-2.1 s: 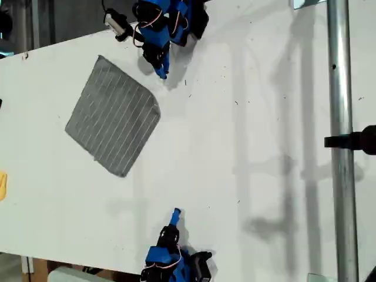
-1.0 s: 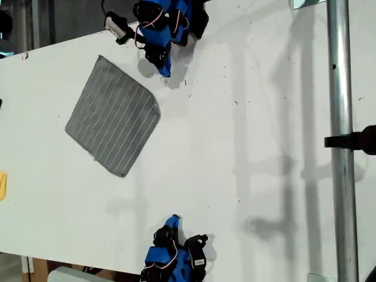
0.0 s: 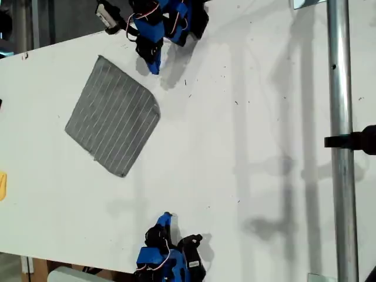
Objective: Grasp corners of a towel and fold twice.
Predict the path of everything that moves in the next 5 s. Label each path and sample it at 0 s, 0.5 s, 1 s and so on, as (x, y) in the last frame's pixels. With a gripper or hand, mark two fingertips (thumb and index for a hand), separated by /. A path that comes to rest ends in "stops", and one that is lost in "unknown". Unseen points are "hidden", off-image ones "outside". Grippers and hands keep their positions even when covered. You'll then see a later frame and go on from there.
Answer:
robot's left gripper: (169, 214)/(169, 214) (151, 199)/(151, 199) (140, 191)/(140, 191) (132, 184)/(132, 184) (124, 185)/(124, 185) (118, 185)/(118, 185) (112, 188)/(112, 188) stops
robot's right gripper: (159, 67)/(159, 67) (134, 64)/(134, 65) (105, 59)/(105, 59) (92, 56)/(92, 57) (98, 71)/(98, 71) (113, 83)/(113, 83) (126, 90)/(126, 90) (130, 87)/(131, 101) (135, 94)/(137, 107) (147, 96)/(149, 109) (156, 102)/(158, 109)

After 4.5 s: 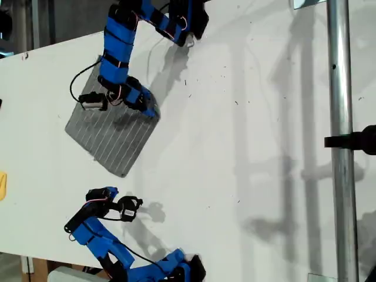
grey striped towel: (113, 116) (114, 116) (114, 116) (114, 116) (115, 116) (117, 117) (119, 117) (120, 119) (122, 122) stops
human hand: outside outside (368, 201)/(367, 216) (368, 192)/(365, 206) (369, 183)/(363, 196) (370, 182)/(365, 195) (372, 182)/(367, 195) outside outside outside outside
robot's left gripper: (113, 188)/(113, 187) (113, 188)/(113, 187) (114, 186)/(114, 183) (119, 177)/(121, 166) (124, 174)/(126, 163) (124, 175)/(125, 163) (119, 175)/(120, 163) (126, 178)/(126, 178) (130, 185)/(130, 185) (122, 191)/(122, 183) (116, 187)/(116, 174)
robot's right gripper: (149, 96)/(151, 109) (156, 103)/(157, 109) (158, 104)/(158, 104) (158, 103)/(158, 104) (162, 105)/(162, 105) (165, 111)/(165, 111) (166, 111)/(167, 111) (166, 111)/(167, 111) (167, 111)/(167, 111) (168, 116)/(168, 116) (168, 115)/(168, 115)

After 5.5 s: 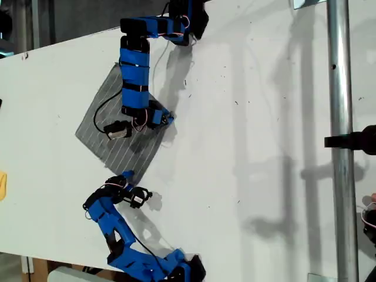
grey striped towel: (125, 125) (126, 136) (138, 143) (157, 156) (162, 159) (153, 154) (137, 149) (140, 150) stops
robot's left gripper: (131, 185)/(132, 176) (135, 191)/(135, 191) (141, 196)/(141, 195) (165, 213)/(165, 213) (166, 208)/(166, 208) (131, 196)/(131, 196) (111, 190)/(111, 190) (126, 195)/(126, 193) (136, 196)/(136, 189) (127, 210)/(127, 195) (148, 223)/(146, 215)
robot's right gripper: (168, 115)/(169, 115) (169, 116)/(170, 116) (180, 126)/(180, 126) (197, 128)/(197, 128) (189, 126)/(189, 126) (151, 116)/(151, 116) (121, 105)/(121, 105) (144, 111)/(145, 111) (155, 110)/(156, 115) (144, 94)/(145, 110) (154, 64)/(150, 88)

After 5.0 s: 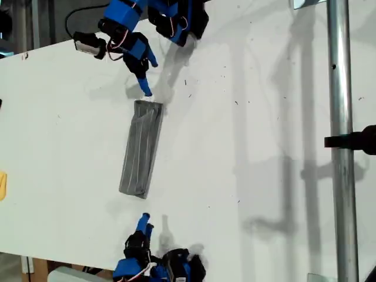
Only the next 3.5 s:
grey striped towel: (141, 149) (141, 149) (141, 149) (142, 148) (162, 109) (160, 115) (159, 121) (157, 125)
robot's left gripper: (148, 223)/(146, 215) (178, 216)/(178, 212) (182, 215)/(181, 211) (182, 215)/(181, 212) (182, 215)/(182, 212) stops
robot's right gripper: (154, 64)/(150, 88) (164, 64)/(154, 87) (153, 93)/(146, 115) (152, 105)/(152, 106) (154, 77)/(154, 78) (134, 123)/(130, 134) (149, 82)/(149, 83) (177, 74)/(174, 78)

